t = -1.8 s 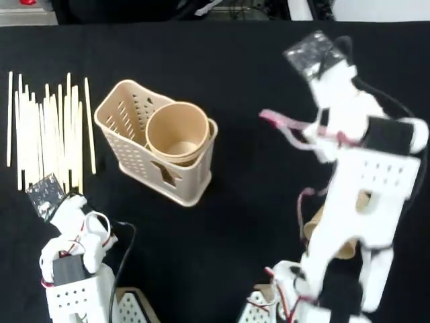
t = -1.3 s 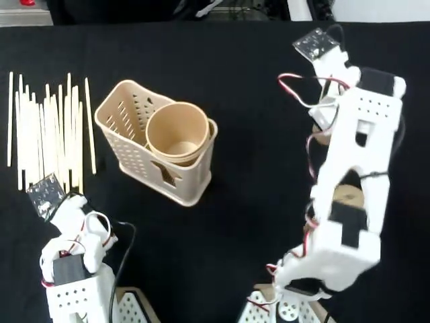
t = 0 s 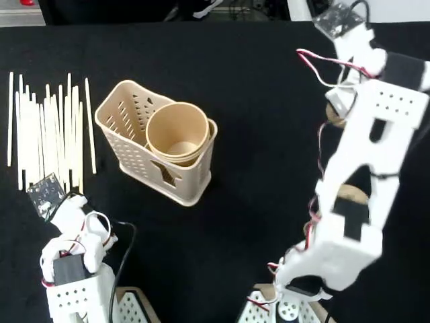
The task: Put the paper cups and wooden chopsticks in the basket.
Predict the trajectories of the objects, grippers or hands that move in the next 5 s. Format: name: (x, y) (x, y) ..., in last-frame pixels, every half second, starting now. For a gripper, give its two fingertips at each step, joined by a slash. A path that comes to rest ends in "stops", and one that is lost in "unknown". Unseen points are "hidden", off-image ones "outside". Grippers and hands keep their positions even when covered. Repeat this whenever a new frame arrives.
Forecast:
brown paper cup: (353, 96) (311, 89) (215, 123) (197, 123) (206, 108) (195, 118) (196, 118) (193, 119) (186, 123) (180, 127) (178, 129)
right gripper: (353, 89)/(358, 86) (305, 105)/(310, 102) (227, 146)/(232, 150) (198, 140)/(200, 144) (200, 124)/(201, 130) (190, 135)/(191, 139) (190, 134)/(191, 138) (184, 137)/(187, 136) (174, 141)/(179, 132) (165, 145)/(172, 129) (222, 178)/(232, 161)

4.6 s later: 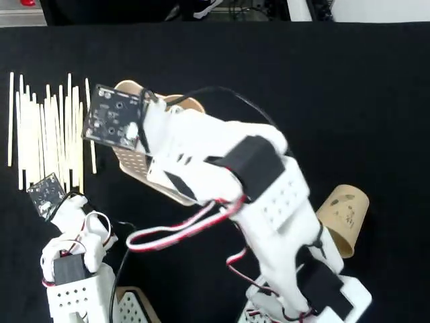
brown paper cup: (338, 221) (338, 221) (338, 221) (338, 221) (330, 211) (310, 187) (286, 163) (246, 146) (206, 129) (175, 133) (169, 135)
right gripper: (163, 146)/(170, 128) (237, 185)/(248, 170) (311, 225)/(325, 212) (322, 231)/(333, 221) (326, 227)/(334, 220) (316, 208)/(323, 203) (302, 187)/(307, 183) (264, 155)/(269, 151) (226, 123)/(230, 119) (192, 121)/(197, 116) (183, 108)/(199, 102)

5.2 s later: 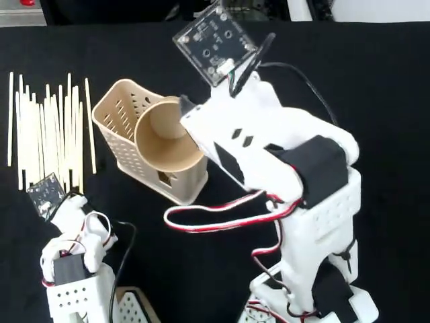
right gripper: (182, 96)/(205, 91) (178, 80)/(203, 83) (180, 90)/(203, 97) (177, 104)/(197, 112) (163, 88)/(190, 99) (169, 85)/(194, 74) (251, 112)/(276, 102) (335, 168)/(356, 172) (345, 182)/(366, 189) (328, 185)/(348, 189) (281, 188)/(301, 188)

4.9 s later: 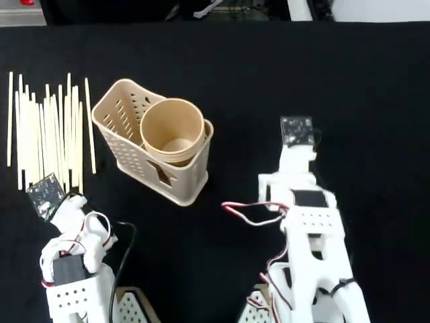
right gripper: (278, 188)/(298, 188) (292, 186)/(312, 188) (292, 187)/(312, 189) (292, 188)/(312, 189) (292, 189)/(312, 190) (292, 189)/(312, 190) (291, 190)/(311, 191) (288, 191)/(308, 192) (289, 166)/(311, 166) (274, 102)/(297, 98) (201, 90)/(227, 87)

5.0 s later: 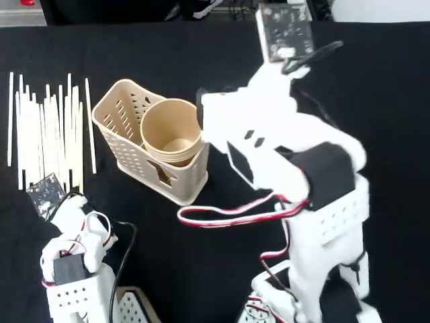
brown paper cup: (173, 133) (173, 133) (173, 133) (173, 133) (173, 133) (183, 134) (225, 118) (240, 111) stops
brown paper cup: (173, 130) (173, 130) (173, 130) (173, 130) (172, 130) (182, 131) (225, 116) (240, 107) stops
stack of paper cups: (174, 137) (174, 137) (174, 137) (174, 137) (174, 137) (184, 138) (225, 124) (239, 117) stops
beige plastic basket: (154, 143) (154, 143) (154, 143) (154, 143) (154, 143) (159, 146) (199, 135) (213, 130) stops
left gripper: (85, 227)/(90, 225) (85, 227)/(90, 225) (85, 227)/(90, 225) (85, 227)/(90, 225) (85, 227)/(90, 225) (85, 227)/(90, 225) (85, 227)/(90, 225) (85, 227)/(90, 225) (85, 227)/(90, 224) (85, 227)/(91, 224) (63, 210)/(69, 207)
right gripper: (201, 90)/(227, 87) (193, 101)/(219, 102) (191, 112)/(216, 112) (190, 123)/(213, 122) (190, 129)/(208, 127) (203, 125)/(213, 122) (247, 112)/(256, 109) (258, 89)/(276, 85) (275, 114)/(293, 110) (297, 152)/(311, 149) (312, 179)/(324, 179)

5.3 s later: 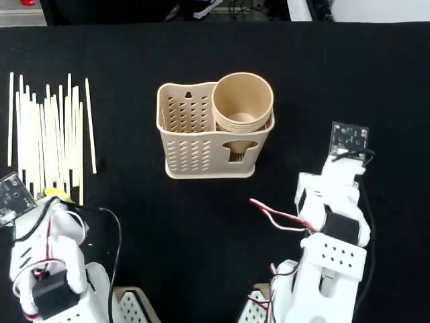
wooden chopstick: (91, 126) (91, 126) (91, 126) (91, 126) (92, 120) (97, 90) (116, 43) (104, 65) (72, 79) (128, 61) (175, 52)
left gripper: (40, 194)/(46, 190) (39, 149)/(52, 144) (59, 122)/(80, 118) (80, 121)/(98, 118) (86, 116)/(97, 115) (93, 86)/(100, 85) (112, 34)/(120, 33) (99, 56)/(108, 55) (71, 85)/(80, 83) (127, 68)/(136, 68) (172, 56)/(179, 57)
right gripper: (319, 192)/(329, 193) (319, 195)/(329, 197) (318, 197)/(328, 198) (317, 197)/(327, 199) (317, 197)/(327, 199) (317, 198)/(327, 199) (317, 198)/(327, 199) (316, 198)/(327, 199) (315, 198)/(325, 200) (307, 199)/(317, 200) (307, 199)/(317, 200)

